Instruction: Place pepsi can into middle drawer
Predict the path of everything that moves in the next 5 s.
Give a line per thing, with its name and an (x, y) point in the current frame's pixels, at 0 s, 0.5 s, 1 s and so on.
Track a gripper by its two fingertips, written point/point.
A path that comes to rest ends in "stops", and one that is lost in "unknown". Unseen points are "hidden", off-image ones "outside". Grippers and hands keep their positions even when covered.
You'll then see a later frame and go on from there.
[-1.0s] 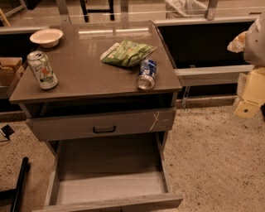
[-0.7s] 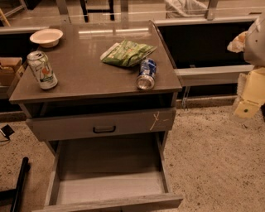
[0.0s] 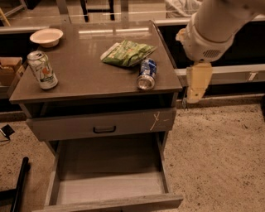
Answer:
blue pepsi can: (147, 74) (147, 74) (147, 74) (147, 74) (147, 74) (147, 74) (143, 76) (138, 79) (138, 81) (144, 80) (143, 92)
gripper with yellow fingers: (177, 38)/(191, 101) (159, 34)/(181, 95) (155, 30)/(181, 92) (136, 33)/(174, 82) (127, 47)/(169, 80) (123, 66)/(165, 83) (122, 77)/(157, 88) (121, 82)/(146, 93) (123, 80)/(143, 96) (129, 74)/(144, 96) (130, 83)/(141, 107)

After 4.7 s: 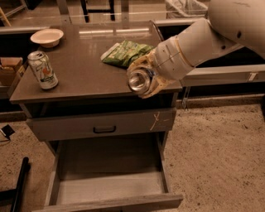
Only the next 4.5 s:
blue pepsi can: (143, 80) (143, 98) (144, 115) (145, 131) (149, 143) (153, 155) (152, 162) (150, 166) (151, 169) (151, 171)
gripper with yellow fingers: (128, 72)/(142, 97) (130, 89)/(141, 112) (133, 105)/(141, 127) (136, 120)/(142, 140) (141, 131)/(146, 150) (146, 143)/(149, 160) (145, 152)/(148, 168) (142, 157)/(145, 172) (142, 158)/(146, 175) (141, 159)/(147, 177)

